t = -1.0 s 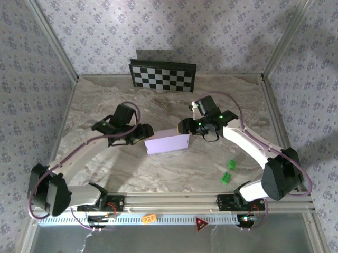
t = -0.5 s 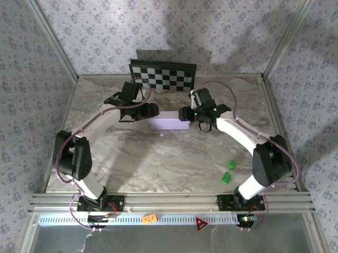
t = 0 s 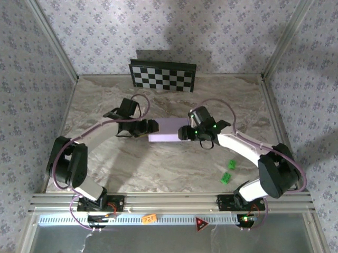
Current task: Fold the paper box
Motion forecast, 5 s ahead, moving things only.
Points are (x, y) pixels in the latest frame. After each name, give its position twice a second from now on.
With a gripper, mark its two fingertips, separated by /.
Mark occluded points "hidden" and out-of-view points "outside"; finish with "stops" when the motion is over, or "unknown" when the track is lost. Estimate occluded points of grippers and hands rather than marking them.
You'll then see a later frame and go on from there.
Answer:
lavender paper box: (168, 130) (163, 129) (157, 129) (151, 128) (135, 120) (120, 112) (107, 106) stops
robot's left gripper: (148, 133)/(158, 130) (146, 141)/(156, 138) (147, 139)/(155, 136) (132, 128)/(140, 124) (100, 108)/(107, 101) (88, 107)/(95, 99) (89, 108)/(94, 100) (86, 110)/(92, 100) (85, 107)/(96, 95) (93, 122)/(108, 113) (98, 128)/(115, 124)
robot's right gripper: (180, 134)/(191, 134) (183, 142)/(194, 143) (178, 135)/(187, 137) (163, 129)/(171, 130) (132, 114)/(139, 115) (119, 108)/(127, 109) (117, 107)/(126, 108) (118, 110)/(129, 109) (132, 106)/(148, 101) (186, 110)/(204, 109) (225, 120)/(244, 122)

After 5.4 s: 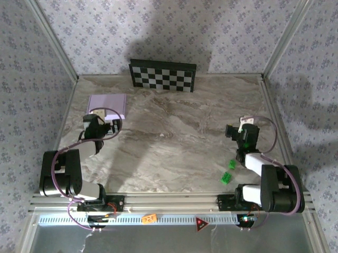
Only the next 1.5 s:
robot's right gripper: (231, 125)/(250, 128) (226, 123)/(244, 124) (225, 120)/(243, 121) unknown

